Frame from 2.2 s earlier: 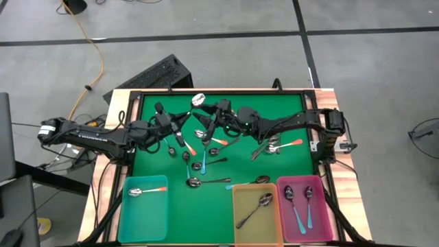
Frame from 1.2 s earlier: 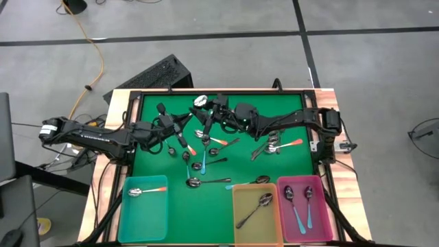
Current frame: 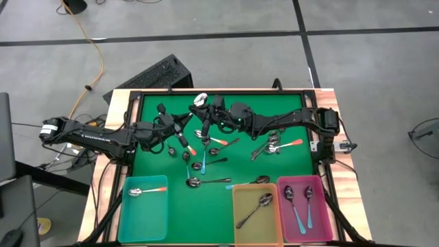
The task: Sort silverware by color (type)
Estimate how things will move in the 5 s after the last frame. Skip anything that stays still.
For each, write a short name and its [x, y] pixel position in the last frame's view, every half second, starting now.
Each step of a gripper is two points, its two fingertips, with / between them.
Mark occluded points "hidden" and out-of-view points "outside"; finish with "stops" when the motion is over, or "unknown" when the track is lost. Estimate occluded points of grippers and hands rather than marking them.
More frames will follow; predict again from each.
silver spoon with orange handle: [191, 111] [192, 114] [195, 111] [202, 97] [196, 117] [186, 139] [165, 169] [156, 180] [156, 178] stops
robot's left gripper: [192, 115]/[193, 115] [191, 116]/[194, 120] [189, 120]/[193, 126] [191, 119]/[194, 125] [175, 99]/[180, 104] [163, 86]/[169, 90] [156, 82]/[160, 86] stops
robot's right gripper: [189, 109]/[190, 109] [189, 112]/[190, 111] [190, 114]/[190, 114] [201, 90]/[201, 90] [198, 102]/[198, 102] [184, 137]/[184, 137] [159, 168]/[159, 167] [151, 175]/[151, 175] stops

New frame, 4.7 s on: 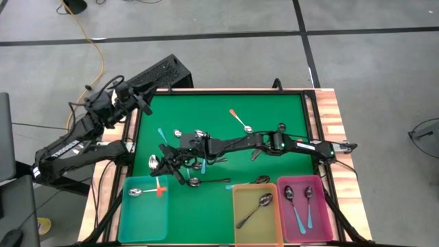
robot's left gripper: [153, 82]/[157, 86] [157, 83]/[161, 86] [161, 79]/[165, 82] [161, 78]/[165, 81] [161, 78]/[165, 81] [161, 78]/[165, 81] [163, 83]/[167, 86] [163, 85]/[167, 88] [166, 93]/[170, 97] [171, 109]/[172, 111] [181, 135]/[181, 135]
robot's right gripper: [152, 176]/[152, 176] [152, 176]/[152, 175] [152, 175]/[151, 174] [153, 176]/[153, 175] [154, 175]/[152, 173] [153, 173]/[152, 170] [162, 156]/[162, 153] [173, 175]/[172, 172] [176, 170]/[175, 167] [211, 143]/[210, 138] [237, 102]/[238, 97]

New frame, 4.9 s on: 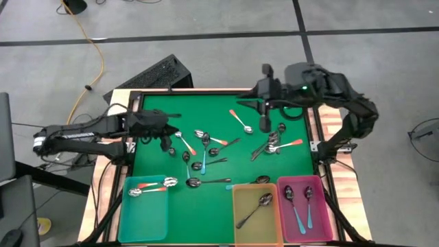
silver spoon with orange handle: [158, 183] [158, 183] [158, 183] [157, 184] [157, 184] [152, 187] [151, 188] [149, 188] [142, 187] [145, 194] [148, 197]
robot's left gripper: [179, 130]/[179, 130] [177, 153]/[177, 153] [173, 171]/[173, 171] [178, 182]/[178, 182] [180, 174]/[180, 174] [176, 182]/[176, 182] [178, 185]/[178, 185] [176, 183]/[176, 183] [170, 192]/[170, 192] [166, 207]/[166, 207] [174, 154]/[174, 154]
robot's right gripper: [236, 103]/[237, 98] [230, 107]/[231, 102] [231, 107]/[231, 102] [231, 108]/[231, 103] [233, 115]/[233, 110] [233, 116]/[233, 111] [235, 117]/[235, 112] [235, 118]/[235, 113] [237, 130]/[237, 125] [241, 133]/[240, 127] [256, 93]/[258, 89]

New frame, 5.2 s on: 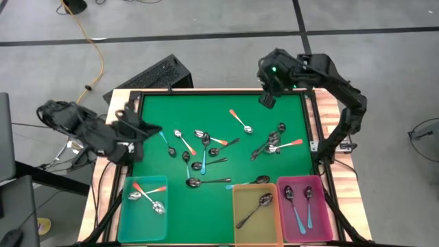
robot's left gripper: [162, 129]/[163, 129] [157, 118]/[159, 123] [164, 130]/[166, 135] [161, 129]/[163, 134] [154, 127]/[155, 131] [155, 136]/[156, 140] [155, 135]/[156, 138] stops
robot's right gripper: [261, 86]/[263, 82] [246, 114]/[247, 108] [253, 137]/[253, 131] [261, 144]/[261, 137] [262, 134]/[263, 127] [278, 130]/[283, 127] [280, 132]/[287, 130] [277, 132]/[285, 130] [278, 131]/[287, 131] [277, 133]/[284, 133] [280, 132]/[281, 132]

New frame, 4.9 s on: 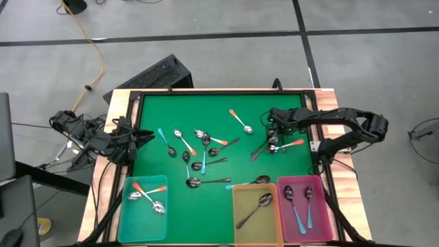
black spoon: [282, 137] [278, 130] [270, 117] [249, 110] [239, 108] [233, 151] [249, 187] [261, 214] [262, 218] [259, 219] [257, 219]
robot's right gripper: [280, 133]/[281, 132] [275, 127]/[275, 126] [265, 110]/[266, 110] [246, 106]/[246, 106] [235, 105]/[235, 105] [222, 146]/[222, 145] [246, 186]/[246, 185] [255, 216]/[255, 216] stops

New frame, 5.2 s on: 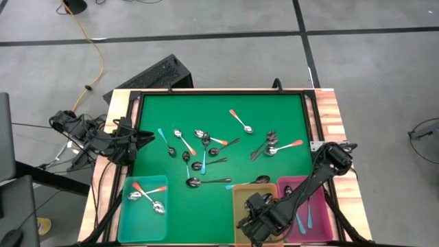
robot's left gripper: [154, 134]/[155, 138] [154, 133]/[155, 136] [153, 131]/[155, 134] [153, 130]/[155, 133] [153, 129]/[154, 132] [150, 122]/[152, 124] [161, 129]/[164, 131] [161, 122]/[164, 125] [160, 120]/[163, 123] [146, 115]/[149, 117] [143, 117]/[147, 119]
robot's right gripper: [254, 216]/[255, 215] [251, 212]/[257, 207] [261, 184]/[265, 179] [277, 153]/[281, 148] [282, 140]/[287, 136] [275, 130]/[279, 125] [263, 125]/[266, 120] [261, 127]/[263, 124] [249, 121]/[251, 117] [241, 115]/[244, 112] [231, 119]/[236, 113]

